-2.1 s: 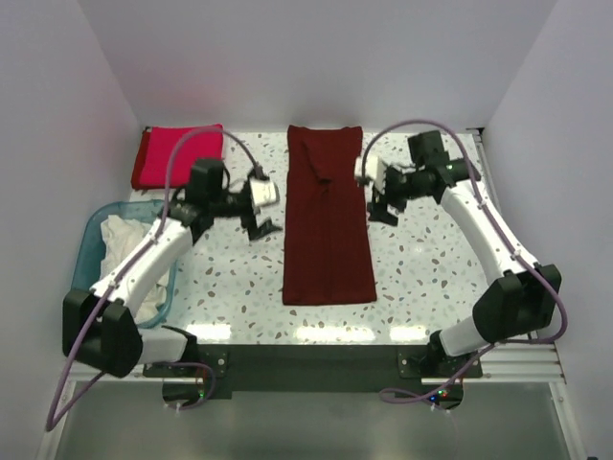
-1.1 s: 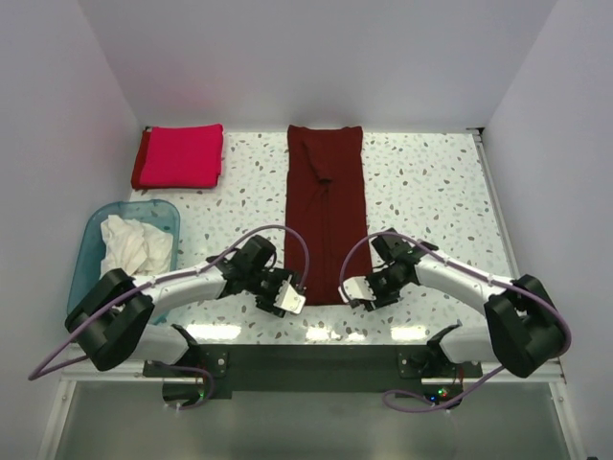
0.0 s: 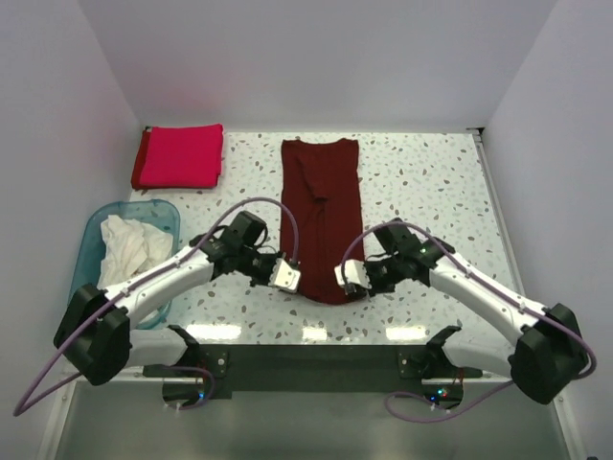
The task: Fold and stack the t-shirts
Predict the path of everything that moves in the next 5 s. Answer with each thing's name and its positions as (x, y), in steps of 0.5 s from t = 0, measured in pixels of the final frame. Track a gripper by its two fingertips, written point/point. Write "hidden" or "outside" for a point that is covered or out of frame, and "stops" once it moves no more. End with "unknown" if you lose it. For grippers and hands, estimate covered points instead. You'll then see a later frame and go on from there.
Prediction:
dark red t-shirt: (321, 221) (320, 208) (320, 200) (319, 195) (319, 188) stops
robot's left gripper: (289, 283)/(288, 284) (290, 230)/(290, 230) (290, 198)/(290, 198) (290, 195)/(290, 196) (286, 193)/(286, 194) (285, 172)/(287, 183) (281, 165)/(287, 176) (289, 227)/(295, 229) (280, 220)/(286, 225) (292, 220)/(293, 237) (291, 224)/(291, 234)
robot's right gripper: (360, 291)/(360, 291) (353, 240)/(353, 240) (347, 206)/(347, 206) (348, 202)/(348, 201) (351, 196)/(351, 196) (352, 188)/(353, 174) (349, 177)/(352, 170) (342, 233)/(344, 232) (356, 229)/(359, 224) (355, 238)/(356, 227) (357, 238)/(356, 230)

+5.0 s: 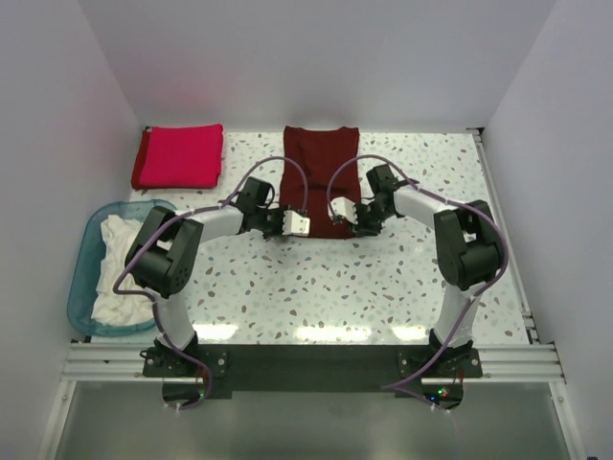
dark red t-shirt: (319, 183) (321, 174) (321, 214) (322, 256) (322, 257) (321, 263) (321, 271) stops
robot's left gripper: (291, 226)/(290, 233) (292, 212)/(292, 213) (287, 231)/(286, 233) (286, 257)/(285, 259) (290, 225)/(290, 227) (288, 235)/(288, 237) (297, 217)/(297, 233) (320, 230)/(320, 243) (324, 244)/(324, 244) (331, 242)/(331, 242) (331, 231)/(331, 231)
robot's right gripper: (357, 237)/(356, 231) (356, 206)/(356, 206) (364, 224)/(364, 223) (371, 257)/(371, 257) (365, 234)/(365, 234) (358, 240)/(358, 240) (354, 230)/(355, 225) (329, 217)/(330, 216) (324, 228)/(324, 228) (321, 245)/(322, 245) (323, 250)/(323, 250)

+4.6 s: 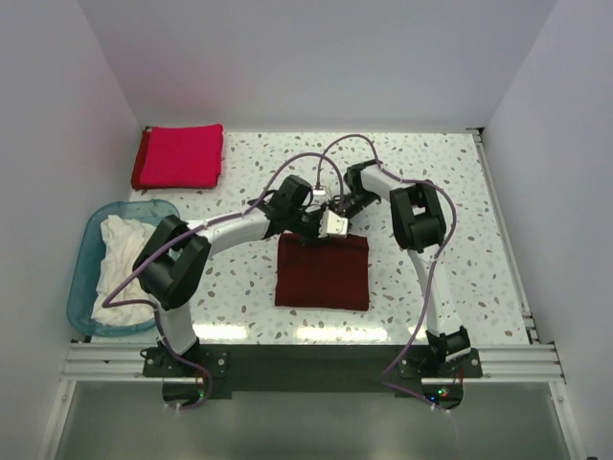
robot's left gripper: (331, 238)/(331, 238) (331, 229)/(331, 229) (328, 221)/(327, 228) (306, 199)/(309, 218) (290, 212)/(296, 227) (295, 210)/(300, 222) (292, 224)/(295, 233) (292, 227)/(292, 227) (289, 224)/(289, 224) (287, 227)/(287, 227) (284, 230)/(284, 230)
robot's right gripper: (322, 247)/(322, 247) (323, 251)/(323, 251) (323, 249)/(324, 250) (324, 244)/(325, 243) (330, 220)/(333, 215) (354, 222)/(357, 215) (358, 236)/(359, 229) (360, 233)/(361, 225) (360, 228)/(361, 220) (353, 231)/(353, 231) (355, 221)/(355, 221)

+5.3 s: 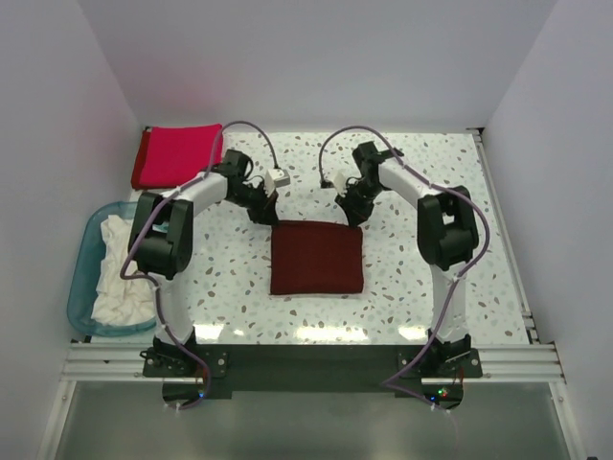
dark red t-shirt: (317, 258) (314, 245) (313, 242) (314, 243) (316, 241) stops
robot's left gripper: (279, 223)/(279, 224) (274, 217)/(274, 217) (256, 191)/(274, 206) (299, 265)/(310, 273) (295, 270)/(301, 270) (270, 240)/(282, 249) (217, 209)/(243, 210) (200, 222)/(228, 217) (202, 229)/(229, 223) (229, 232)/(252, 222) (266, 241)/(284, 226)
robot's right gripper: (351, 227)/(351, 227) (348, 212)/(348, 212) (338, 199)/(353, 181) (328, 270)/(337, 266) (337, 265)/(345, 271) (347, 247)/(356, 245) (302, 251)/(308, 236) (280, 277)/(282, 265) (276, 270)/(276, 269) (274, 255)/(274, 255) (275, 252)/(275, 252)

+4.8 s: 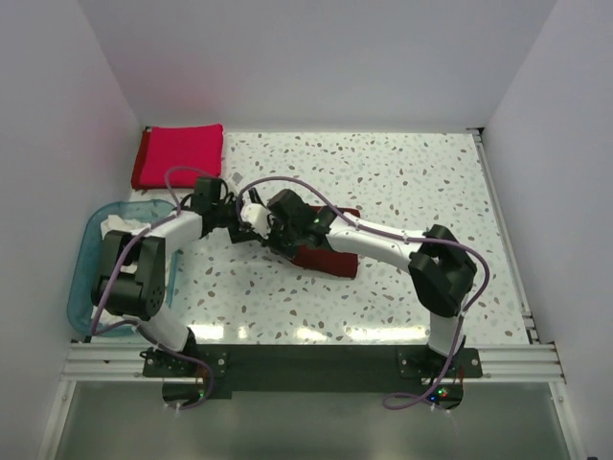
dark red t-shirt: (316, 238) (315, 238) (313, 237) (303, 225) (271, 189) (243, 153) (221, 151) (217, 149) (215, 143) (209, 136) (200, 141)
robot's left gripper: (259, 236)/(278, 224) (276, 241)/(289, 227) (287, 236)/(294, 226) (290, 222)/(291, 221) (260, 176)/(261, 176) (232, 134)/(233, 135) (215, 136)/(216, 136) (213, 133)/(214, 134) (212, 127)/(213, 127) (203, 120)/(205, 120) (191, 127)/(192, 127)
robot's right gripper: (274, 252)/(274, 251) (272, 249)/(272, 249) (269, 249)/(269, 249) (269, 249)/(276, 237) (298, 218)/(318, 195) (311, 233)/(330, 209) (313, 234)/(332, 210) stops

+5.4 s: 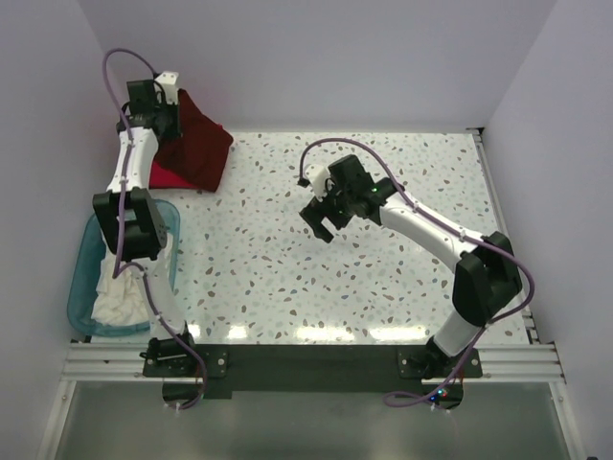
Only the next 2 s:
dark red t-shirt: (193, 145) (183, 155) stops
robot's left gripper: (177, 128)/(178, 129) (157, 138)/(169, 139) (108, 111)/(143, 116) (161, 107)/(197, 120) (212, 200)/(241, 212)
robot's right gripper: (316, 235)/(334, 210) (314, 233)/(332, 209) (320, 224)/(339, 200) (375, 192)/(403, 175) (388, 242)/(416, 230)

